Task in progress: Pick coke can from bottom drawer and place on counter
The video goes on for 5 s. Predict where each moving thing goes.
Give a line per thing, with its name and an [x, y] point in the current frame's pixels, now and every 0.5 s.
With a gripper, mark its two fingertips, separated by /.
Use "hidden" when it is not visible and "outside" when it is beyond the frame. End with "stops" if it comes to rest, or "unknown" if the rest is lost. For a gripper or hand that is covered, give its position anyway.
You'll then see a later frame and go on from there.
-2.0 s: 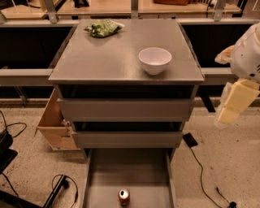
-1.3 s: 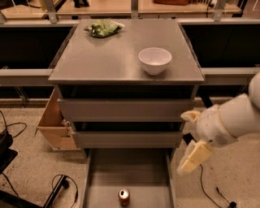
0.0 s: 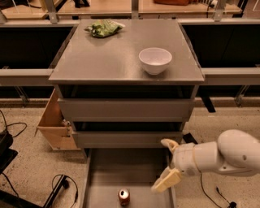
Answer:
red coke can: [124, 197] [124, 197] [124, 197] [124, 197] [124, 197] [124, 197] [124, 197] [124, 197] [128, 193] [133, 186] [139, 180]
robot gripper with yellow fingers: [161, 141]/[153, 191] [149, 149]/[143, 195] [141, 155]/[138, 197] [139, 161]/[135, 201] [134, 162]/[131, 201] [127, 165]/[125, 203] [121, 172]/[121, 206] [119, 181]/[120, 206] [122, 181]/[122, 202] [128, 175]/[127, 193] [133, 170]/[131, 184]

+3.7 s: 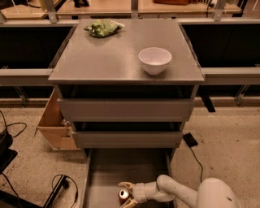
red coke can: [124, 197] [129, 190] [135, 184] [140, 177] [147, 163] [149, 126] [149, 113] [149, 107] [146, 84] [136, 43] [126, 2]
robot gripper with yellow fingers: [119, 184]/[119, 206] [124, 179]/[124, 199] [130, 173]/[128, 190] [134, 167]/[132, 181] [141, 151]/[138, 167] [143, 112]/[138, 126] [144, 99]/[137, 112] [144, 92]/[137, 106] [140, 66]/[132, 82] [129, 33]/[122, 41] [119, 0]/[112, 0]

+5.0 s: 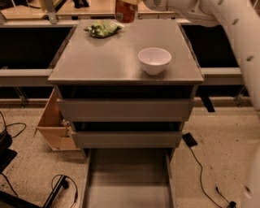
red coke can: [126, 2] [121, 7] [116, 12] [112, 17] [113, 20] [115, 27] [116, 32] [116, 32] [115, 33] [117, 37] [117, 39]
robot gripper with yellow fingers: [119, 0]/[112, 0] [114, 0]/[108, 3] [109, 1]/[103, 5] [106, 2]/[100, 8] [106, 6]/[100, 13] [108, 14]/[103, 19] [110, 20]/[105, 26] [110, 20]/[105, 26] [108, 19]/[103, 26] [106, 19]/[99, 29] [105, 19]/[98, 30]

